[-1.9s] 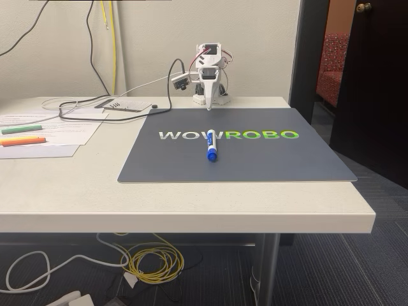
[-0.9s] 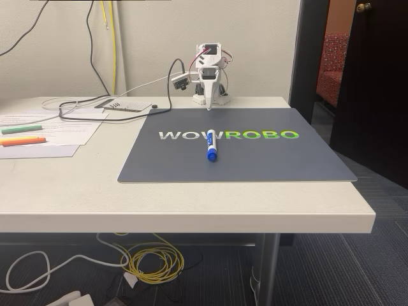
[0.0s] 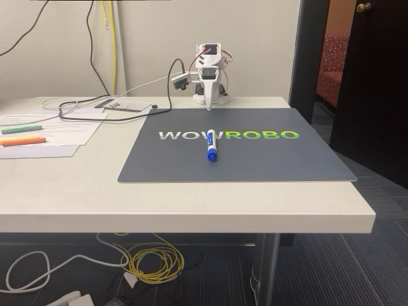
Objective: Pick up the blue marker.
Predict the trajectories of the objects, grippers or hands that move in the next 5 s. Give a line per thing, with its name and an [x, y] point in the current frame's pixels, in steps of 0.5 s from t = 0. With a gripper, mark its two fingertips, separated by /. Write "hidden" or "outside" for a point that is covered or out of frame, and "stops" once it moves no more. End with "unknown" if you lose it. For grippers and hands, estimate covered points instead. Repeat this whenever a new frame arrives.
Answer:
gripper: [209, 109]/[209, 109] [207, 101]/[207, 101] [209, 87]/[210, 86] [207, 88]/[207, 88] [206, 95]/[206, 95] [208, 98]/[209, 98] [217, 110]/[217, 110] [219, 121]/[225, 120] [217, 126]/[228, 125] [214, 131]/[227, 130] [202, 135]/[219, 134]

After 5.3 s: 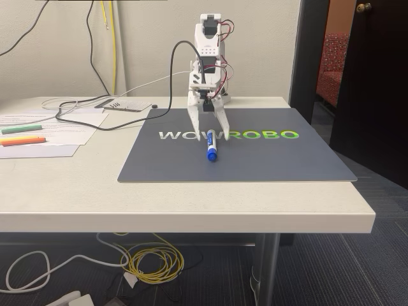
blue marker: [212, 145] [212, 145] [210, 145] [208, 145] [206, 144] [205, 143] [208, 133] [213, 104] [217, 75] [220, 52] [216, 53]
gripper: [201, 139]/[221, 139] [201, 149]/[224, 148] [201, 150]/[221, 150] [201, 151]/[213, 150] [201, 150]/[207, 150] [203, 147]/[208, 147] [208, 140]/[213, 140] [217, 117]/[222, 116] [228, 74]/[231, 71] [219, 57]/[220, 53] [216, 57]/[215, 53]

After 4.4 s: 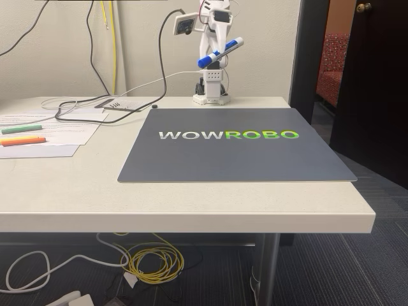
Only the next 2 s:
gripper: [222, 57]/[223, 53] [216, 59]/[215, 55] [214, 60]/[214, 56] [220, 55]/[220, 51] [220, 55]/[220, 51]

